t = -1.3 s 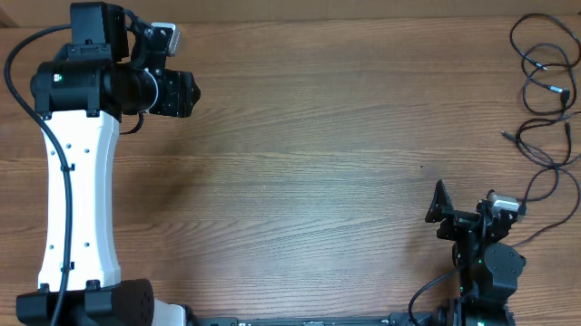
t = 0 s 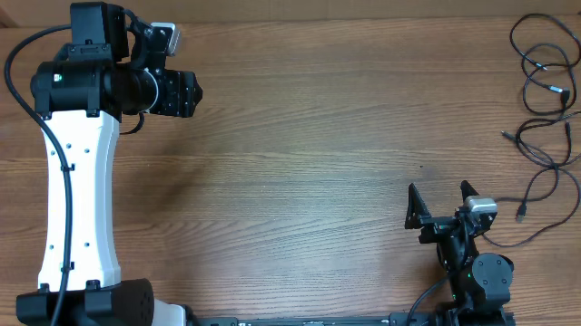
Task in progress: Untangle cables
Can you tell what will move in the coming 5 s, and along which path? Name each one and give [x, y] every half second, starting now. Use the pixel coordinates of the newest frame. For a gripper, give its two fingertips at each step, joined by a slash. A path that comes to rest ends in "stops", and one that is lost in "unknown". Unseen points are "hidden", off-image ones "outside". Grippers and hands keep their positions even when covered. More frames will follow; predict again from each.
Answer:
robot's left gripper: [169, 91]/[201, 94] [162, 91]/[210, 94] [170, 81]/[217, 91] [187, 151]/[232, 169] [189, 187]/[233, 206] [161, 189]/[210, 197] [138, 194]/[189, 188] stops

